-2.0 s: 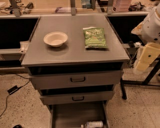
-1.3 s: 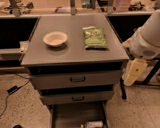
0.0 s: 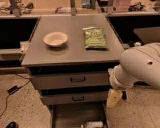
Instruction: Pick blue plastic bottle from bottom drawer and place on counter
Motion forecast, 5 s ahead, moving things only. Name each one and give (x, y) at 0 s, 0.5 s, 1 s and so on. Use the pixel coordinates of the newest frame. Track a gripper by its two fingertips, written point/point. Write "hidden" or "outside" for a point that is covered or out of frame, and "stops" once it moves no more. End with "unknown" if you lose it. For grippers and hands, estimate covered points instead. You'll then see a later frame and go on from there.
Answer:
robot gripper: (108, 70)/(110, 106) (101, 75)/(104, 111) (97, 79)/(101, 114) (95, 84)/(101, 118) (92, 96)/(98, 127) (90, 101)/(98, 127) (88, 103)/(97, 127) (83, 96)/(85, 123) (85, 89)/(84, 116) (85, 90)/(85, 116) (89, 93)/(88, 120)

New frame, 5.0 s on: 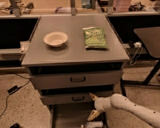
robot gripper: (89, 93)/(88, 120) (89, 94)/(88, 120) (88, 96)/(88, 119) (90, 99)/(91, 123) (92, 102)/(94, 127) (91, 109)/(96, 127) (90, 111)/(97, 127) (89, 112)/(97, 127) (89, 113)/(97, 127) (89, 113)/(97, 127) (90, 112)/(96, 127)

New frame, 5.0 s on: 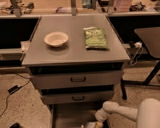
clear plastic bottle with blue label: (93, 125) (93, 125) (93, 125) (93, 125) (93, 125) (93, 125) (93, 126) (92, 125) (92, 124) (92, 122) (93, 118)
robot gripper: (90, 112)/(96, 127) (90, 111)/(98, 127) (89, 112)/(98, 127) (89, 111)/(97, 127) (89, 112)/(97, 127) (89, 114)/(96, 127) (90, 115)/(97, 127) (90, 118)/(95, 127) (91, 118)/(94, 127) (91, 116)/(94, 127) (91, 112)/(94, 123)

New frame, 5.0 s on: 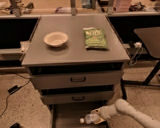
clear plastic bottle with blue label: (93, 118) (100, 114) (107, 99) (112, 84) (114, 78) (117, 72) (112, 67) (107, 66) (104, 65) (101, 62) (100, 55)
robot gripper: (91, 112)/(94, 123) (98, 106)/(103, 120) (105, 91)/(110, 107) (110, 76)/(114, 93) (113, 70)/(116, 87) (116, 65)/(118, 81) (112, 60)/(114, 75) (105, 58)/(108, 73) (101, 57)/(105, 72) (98, 54)/(102, 69) (98, 48)/(102, 63)

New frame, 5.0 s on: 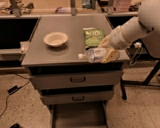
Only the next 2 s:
clear plastic bottle with blue label: (100, 55) (98, 52) (96, 50) (94, 49) (93, 48)
robot gripper: (98, 48)/(102, 63) (96, 45)/(99, 59) (95, 43)/(98, 58) (93, 42)/(96, 57) (92, 40)/(94, 56)

